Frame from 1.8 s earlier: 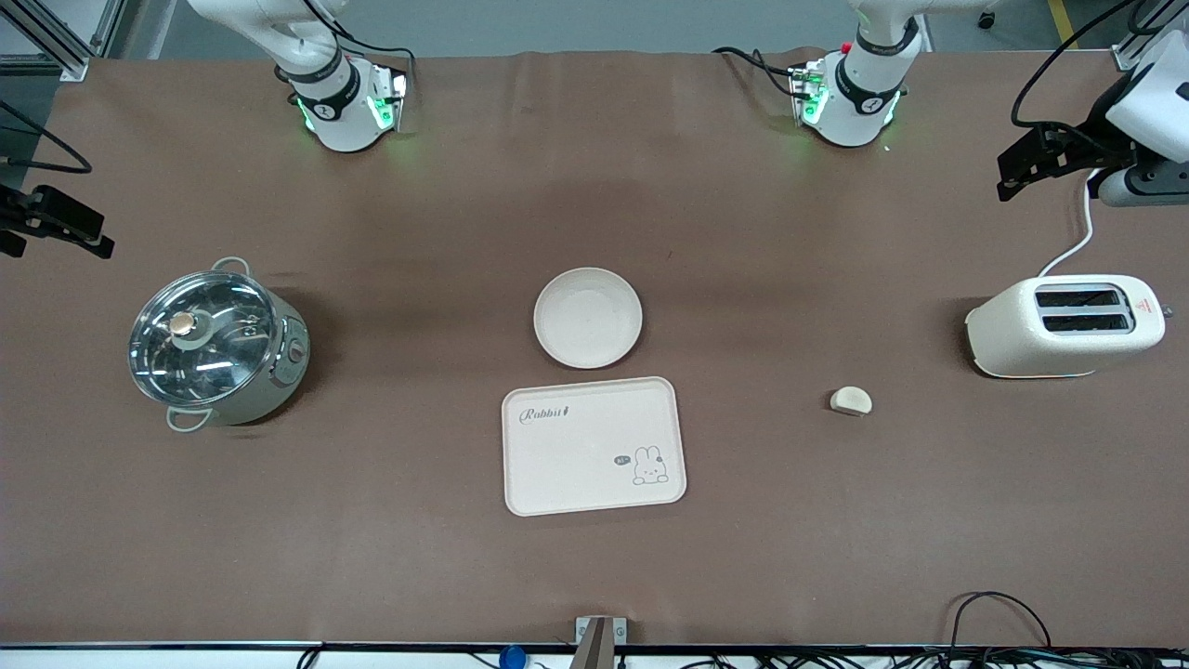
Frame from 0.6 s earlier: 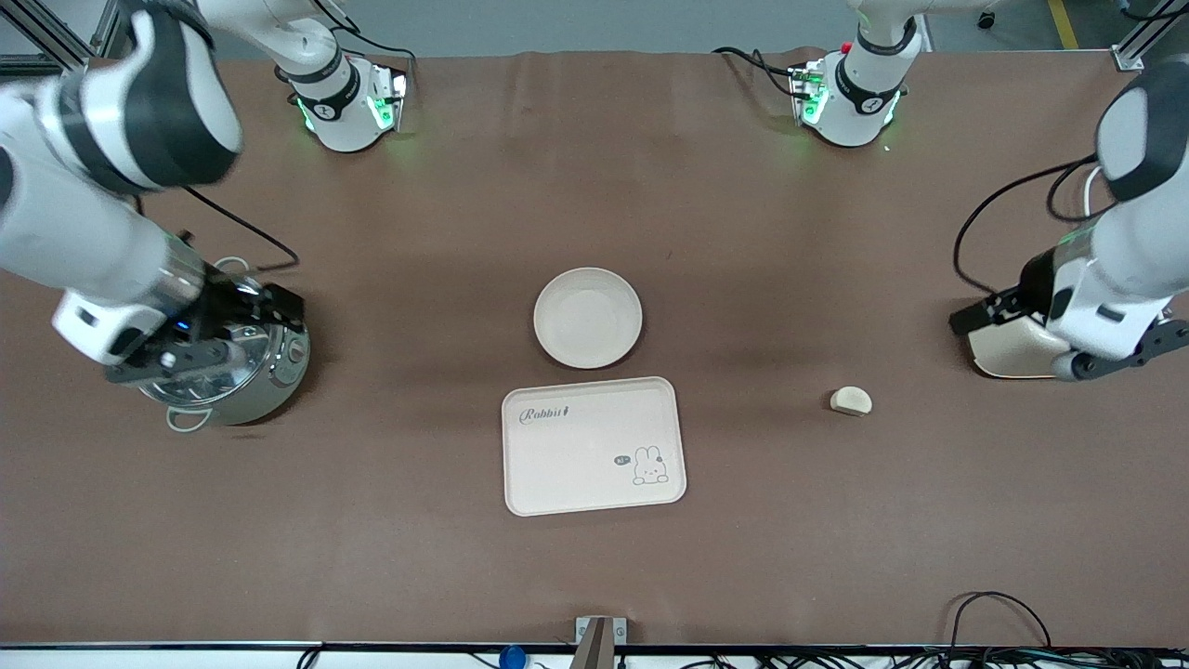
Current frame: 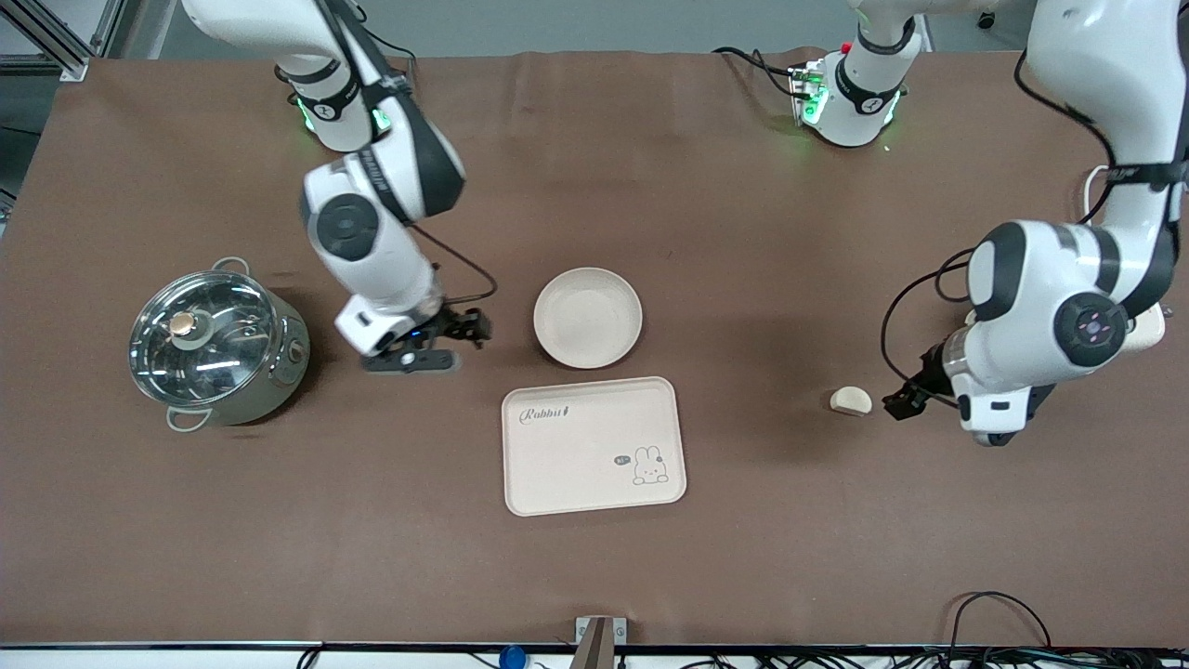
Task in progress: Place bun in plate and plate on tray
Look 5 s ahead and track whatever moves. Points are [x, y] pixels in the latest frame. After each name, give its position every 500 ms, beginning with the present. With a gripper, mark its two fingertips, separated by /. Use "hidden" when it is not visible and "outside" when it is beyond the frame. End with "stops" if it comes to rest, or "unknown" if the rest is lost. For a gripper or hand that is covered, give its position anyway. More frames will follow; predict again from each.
small white bun: [851, 400] [851, 400] [849, 399] [826, 392] [713, 363] hidden hidden [606, 318] [606, 318] [613, 335] [624, 360]
round cream plate: [589, 318] [589, 318] [589, 318] [589, 318] [589, 318] [589, 318] [589, 318] [589, 318] [589, 318] [596, 333] [606, 354]
robot's left gripper: [889, 403]/[923, 363] [863, 428]/[886, 385] [844, 418]/[865, 382] [819, 404]/[827, 388] [707, 375]/[714, 359] [641, 335]/[647, 319] [607, 324]/[614, 304] [597, 340]/[612, 297] [665, 372]/[694, 325] [829, 369]/[880, 332] [988, 294]/[1061, 276]
robot's right gripper: [424, 345]/[479, 344] [482, 332]/[531, 332] [503, 322]/[551, 324] [512, 322]/[560, 324] [521, 324]/[567, 325] [510, 327]/[556, 326] [510, 327]/[556, 326] [510, 327]/[556, 326] [518, 330]/[552, 329] [537, 330]/[542, 330] [541, 332]/[545, 332]

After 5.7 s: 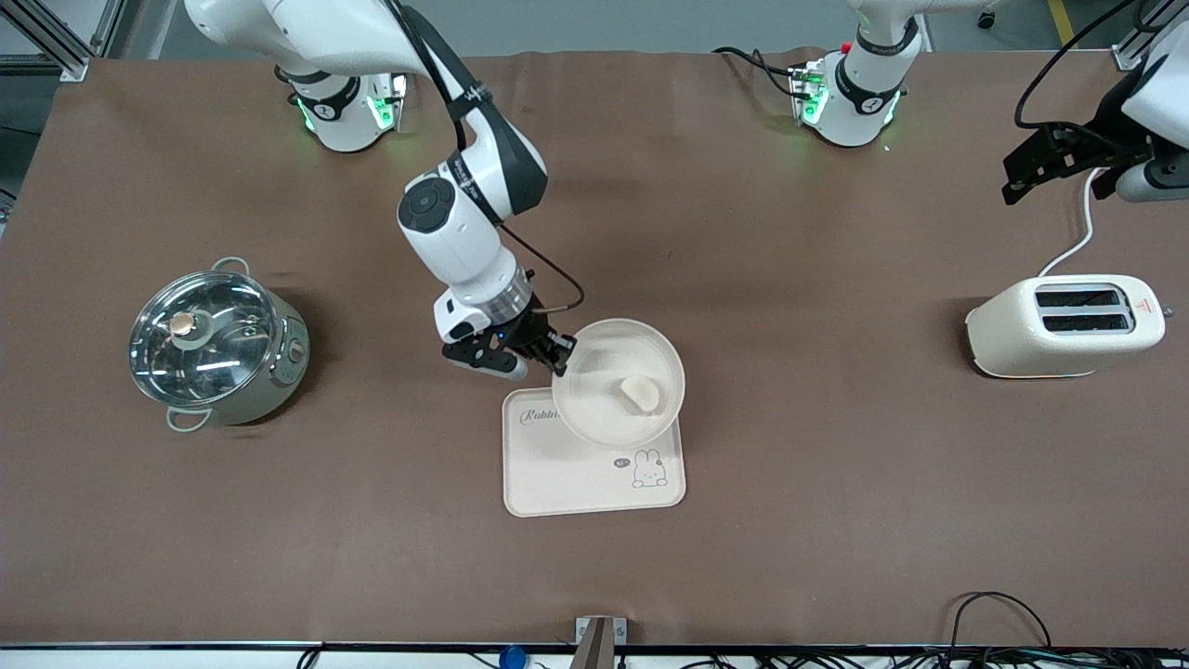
small white bun: [639, 394] [614, 455] [609, 468] stops
round cream plate: [619, 383] [597, 440] [592, 457] stops
robot's right gripper: [558, 372]/[561, 373] [540, 425]/[543, 426] [539, 440]/[541, 440] [537, 443]/[539, 444] [542, 440]/[544, 440] [540, 439]/[542, 439] [540, 438]/[542, 438] [534, 431]/[554, 437] [527, 425]/[567, 437] [515, 412]/[558, 427] [401, 370]/[453, 387]

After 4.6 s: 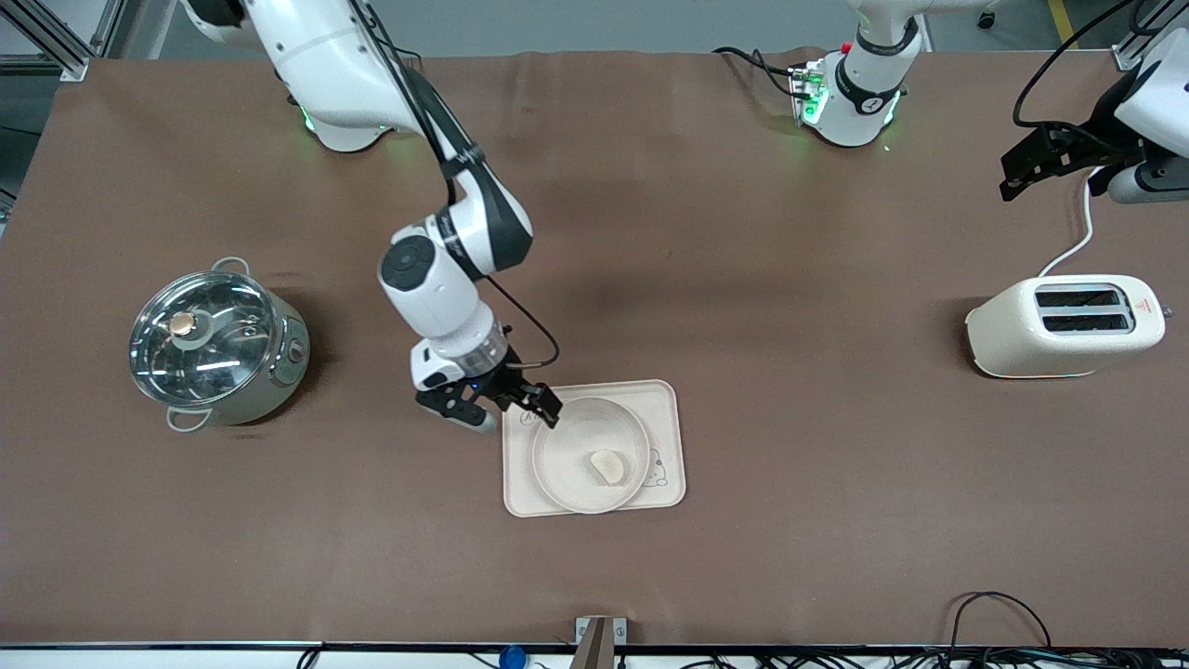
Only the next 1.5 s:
robot's right gripper: [507, 408]/[551, 424] [372, 363]/[427, 380] [150, 288]/[217, 295] [11, 240]/[92, 239]

